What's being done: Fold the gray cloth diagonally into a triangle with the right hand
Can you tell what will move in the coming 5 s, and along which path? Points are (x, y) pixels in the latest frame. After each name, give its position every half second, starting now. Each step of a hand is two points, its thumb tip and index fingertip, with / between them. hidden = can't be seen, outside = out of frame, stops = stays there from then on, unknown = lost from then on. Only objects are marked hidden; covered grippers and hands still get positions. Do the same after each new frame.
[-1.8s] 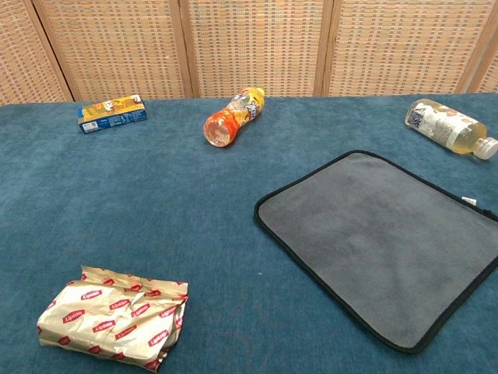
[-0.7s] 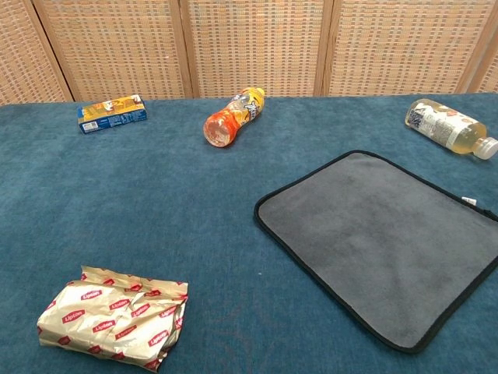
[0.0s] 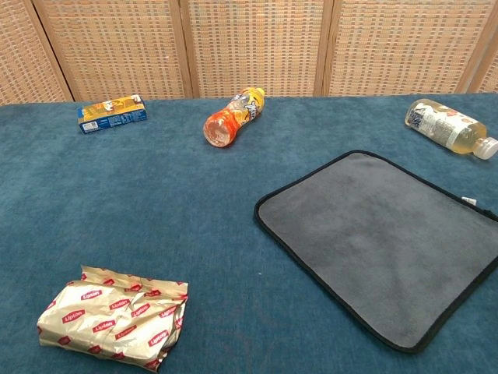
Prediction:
robot hand: outside (496, 312)/(488, 235) (478, 334)/(449, 252) (451, 357)/(414, 273) (424, 369)/(392, 290) (415, 362)/(388, 288) (406, 362)/(382, 289) (398, 360)/(375, 288) (394, 357)/(372, 287) (393, 340)/(374, 286) (393, 323)/(385, 292)

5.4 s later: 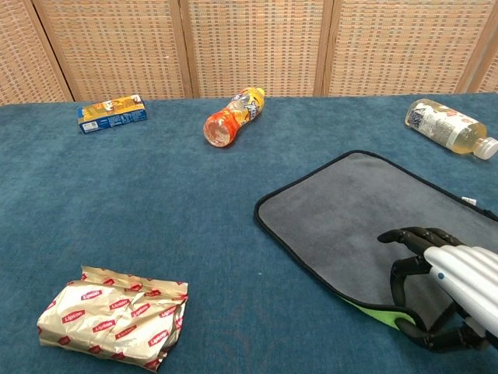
gray cloth with green underside: (383, 240) (383, 239) (383, 238) (383, 235) (381, 227) (380, 219) (379, 212) (377, 206) (375, 203) (375, 199) (377, 197)
robot hand: (395, 321)/(401, 307) (396, 315)/(408, 307) (397, 305)/(410, 298) (394, 276)/(406, 270) (383, 231)/(394, 225) (367, 204)/(376, 198) (362, 181)/(369, 175) (349, 164)/(356, 157) (341, 159)/(348, 153) (344, 155)/(351, 149) (351, 151)/(358, 145)

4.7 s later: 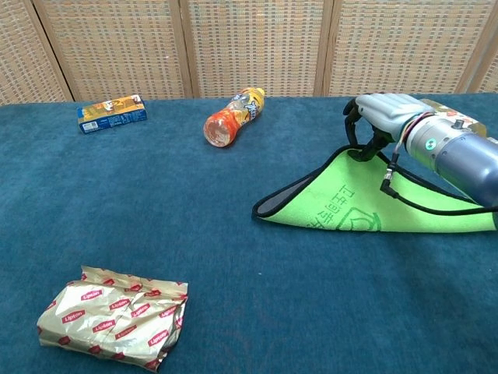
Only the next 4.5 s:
robot hand: (348, 153)/(355, 146) (353, 150)/(360, 144) (357, 148)/(364, 142) (358, 149)/(364, 143) (358, 148)/(364, 142) (358, 150)/(364, 143) (362, 154)/(346, 100) (371, 145)/(355, 87) (437, 153)/(414, 75) outside

